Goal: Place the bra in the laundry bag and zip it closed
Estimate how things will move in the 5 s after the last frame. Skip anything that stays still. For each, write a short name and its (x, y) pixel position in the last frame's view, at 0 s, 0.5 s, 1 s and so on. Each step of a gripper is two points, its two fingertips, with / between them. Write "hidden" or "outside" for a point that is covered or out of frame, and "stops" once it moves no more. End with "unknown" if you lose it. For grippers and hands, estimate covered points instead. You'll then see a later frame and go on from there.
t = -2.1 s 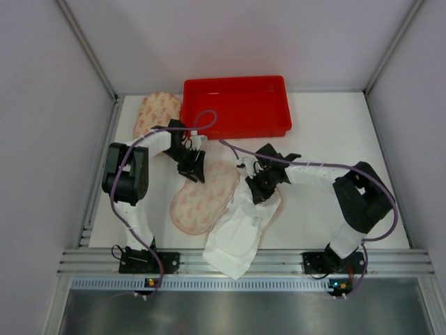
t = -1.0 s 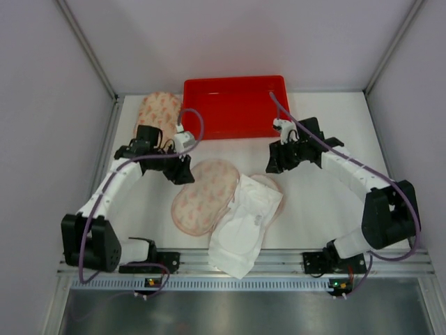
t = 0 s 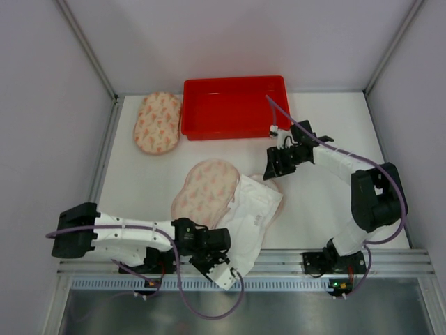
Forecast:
white bra: (243, 225) (244, 221) (245, 218) stops
robot's left gripper: (213, 262)/(206, 269) (216, 265)/(216, 265) (220, 241)/(220, 241) (230, 220)/(230, 220) (226, 207)/(226, 213) (228, 235)/(226, 243) (218, 242)/(211, 261) (228, 244)/(220, 260) (230, 249)/(224, 260) (227, 251)/(224, 255) (228, 250)/(228, 250)
robot's right gripper: (264, 179)/(272, 177) (264, 179)/(272, 177) (265, 182)/(272, 180) (265, 183)/(273, 180) (265, 184)/(273, 182) (267, 187)/(274, 184) stops

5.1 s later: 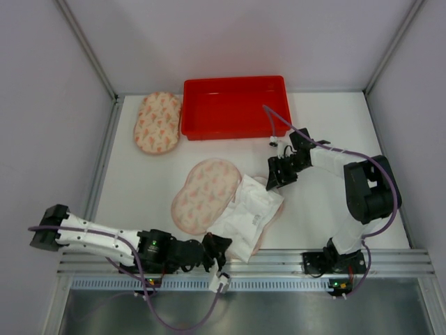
peach patterned laundry bag: (227, 207) (227, 207) (227, 207) (227, 207) (228, 207) (230, 206) (234, 206) (238, 205) (244, 208) (248, 210) (249, 213)
robot's left gripper: (231, 241)/(231, 241) (239, 206)/(239, 206) (248, 210)/(248, 210) (248, 184)/(246, 196) (186, 173)/(191, 180) (180, 191)/(185, 194) (188, 174)/(188, 174) (219, 175)/(219, 175) (239, 235)/(239, 235) (245, 226)/(245, 226) (256, 237)/(256, 237)
robot's right gripper: (267, 189)/(275, 187) (268, 189)/(276, 188) (269, 189)/(276, 188) (272, 189)/(279, 188) (279, 185)/(287, 185) (281, 177)/(296, 178) (287, 175)/(303, 176) (290, 173)/(305, 175) (290, 166)/(303, 169) (290, 177)/(301, 179) (291, 174)/(301, 176)

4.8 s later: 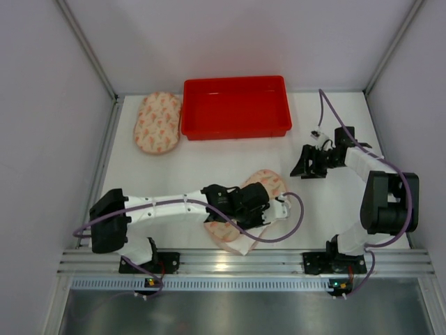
white bra: (248, 214) (253, 219) (250, 203) (249, 202) (249, 202) (253, 202) (255, 202) (255, 202) (254, 191) stops
peach patterned laundry bag: (247, 210) (252, 217) (249, 201) (249, 200) (249, 200) (255, 200) (257, 200) (257, 200) (256, 193) stops
robot's left gripper: (255, 226)/(255, 226) (253, 243)/(253, 243) (237, 210)/(234, 219) (219, 223)/(218, 224) (204, 236)/(204, 236) (220, 182)/(220, 182) (207, 175)/(209, 176) (218, 198)/(220, 198) (235, 168)/(237, 168) (234, 163)/(240, 166) (242, 171)/(246, 174)
robot's right gripper: (291, 175)/(301, 177) (292, 173)/(301, 175) (292, 163)/(302, 164) (269, 149)/(277, 148) (260, 164)/(261, 164) (273, 186)/(273, 186) (279, 187)/(279, 187) (276, 187)/(276, 187) (277, 188)/(277, 188) (278, 188)/(279, 187) (294, 169)/(297, 170)

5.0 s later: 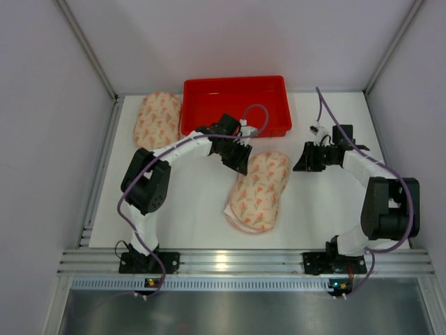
white bra: (255, 193) (255, 193) (250, 195) (242, 191) (245, 189) (247, 186) (245, 183) (241, 185) stops
peach patterned laundry bag: (258, 193) (258, 193) (252, 195) (245, 191) (248, 188) (249, 186) (247, 183) (242, 185) (240, 186) stops
robot's left gripper: (241, 171)/(246, 174) (247, 175)/(247, 175) (235, 181)/(235, 181) (229, 184)/(229, 184) (233, 181)/(233, 181) (234, 178)/(234, 178) (220, 158)/(226, 165) (267, 216)/(263, 226) (265, 213)/(260, 223) (265, 208)/(261, 216) (260, 216)/(260, 216)
robot's right gripper: (293, 169)/(297, 170) (293, 168)/(297, 168) (293, 168)/(296, 169) (283, 179)/(291, 182) (268, 192)/(273, 195) (267, 192)/(267, 192) (265, 186)/(265, 186) (257, 189)/(257, 189) stops

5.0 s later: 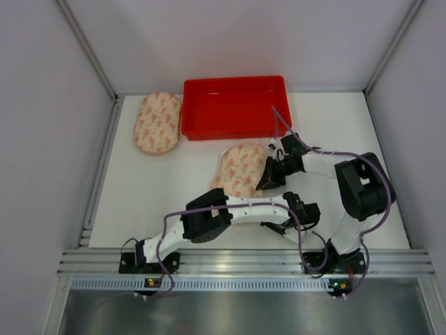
white bra: (238, 184) (237, 183) (236, 184) (236, 183) (236, 183) (235, 183) (234, 183) (232, 185) (230, 189) hidden hidden
peach patterned laundry bag: (238, 184) (238, 183) (237, 184) (237, 184) (236, 184) (236, 183) (237, 183) (236, 184) (232, 188) (229, 196) (230, 199)
robot's left gripper: (260, 217)/(260, 217) (258, 223)/(255, 227) (266, 214)/(259, 223) (260, 210)/(255, 217) (254, 216)/(254, 216) (250, 232)/(250, 232) (257, 229)/(257, 229) (265, 219)/(265, 219) (264, 224)/(264, 224) (256, 239)/(256, 239) (272, 214)/(272, 214)
robot's right gripper: (257, 189)/(257, 189) (258, 189)/(258, 189) (256, 191)/(257, 191) (257, 191)/(257, 191) (257, 191)/(257, 191) (258, 189)/(258, 189) (255, 181)/(268, 185) (261, 197)/(269, 201) (265, 196)/(265, 196) (261, 184)/(270, 188) (267, 191)/(274, 194)

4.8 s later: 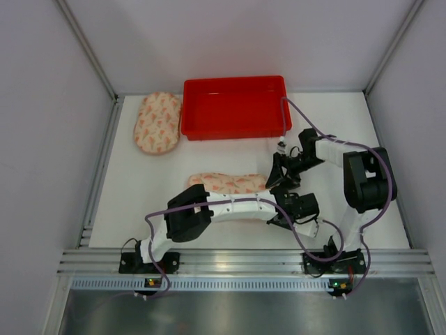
peach patterned laundry bag: (230, 198) (230, 203) (233, 208) (235, 208) (237, 208) (238, 206) (241, 200) (239, 192) (237, 189) (236, 185) (237, 184)
robot's left gripper: (272, 215)/(272, 215) (268, 220)/(268, 220) (257, 233)/(257, 233) (270, 210)/(270, 210) (271, 215)/(271, 215) (255, 242)/(255, 242) (263, 230)/(263, 230) (265, 215)/(265, 215) (258, 200)/(254, 222) (231, 194)/(237, 219) (241, 195)/(248, 217)
robot's right gripper: (266, 187)/(276, 192) (270, 192)/(270, 192) (267, 187)/(269, 188) (267, 184)/(276, 191) (268, 189)/(269, 189) (265, 177)/(265, 177) (263, 174)/(271, 181) (259, 191)/(265, 197) (258, 197)/(258, 197) (252, 192)/(252, 192) (252, 190)/(252, 190)

